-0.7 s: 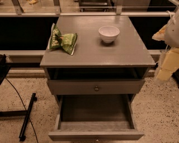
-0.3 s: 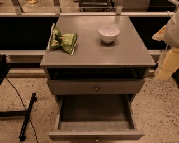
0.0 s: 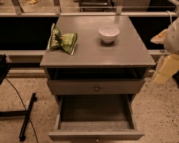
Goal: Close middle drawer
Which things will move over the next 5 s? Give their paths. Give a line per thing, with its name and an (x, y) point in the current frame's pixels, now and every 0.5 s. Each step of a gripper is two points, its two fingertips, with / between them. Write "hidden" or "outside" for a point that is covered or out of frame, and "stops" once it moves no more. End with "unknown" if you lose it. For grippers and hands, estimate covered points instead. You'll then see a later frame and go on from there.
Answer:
robot gripper: (151, 41)/(153, 85) (148, 63)/(148, 106) (141, 75)/(140, 115) (132, 81)/(130, 119) (123, 87)/(120, 123) (121, 90)/(120, 126) (119, 96)/(119, 127) (116, 106)/(117, 126) (114, 120)/(115, 129) (114, 131)/(114, 135) (113, 138)/(113, 140)

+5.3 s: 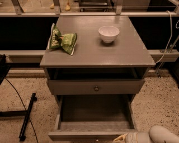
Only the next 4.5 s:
grey wooden drawer with metal knob: (96, 117) (96, 117) (96, 116) (96, 110) (95, 102) (95, 101) (95, 97) (95, 93) stops
robot gripper: (113, 141)/(114, 142) (112, 140)/(112, 142) (109, 138)/(109, 140) (108, 133)/(109, 135) (107, 127)/(107, 129) (106, 123)/(106, 125) (106, 115)/(106, 117) (104, 109)/(105, 110) (103, 107)/(103, 108) (103, 107)/(103, 108)

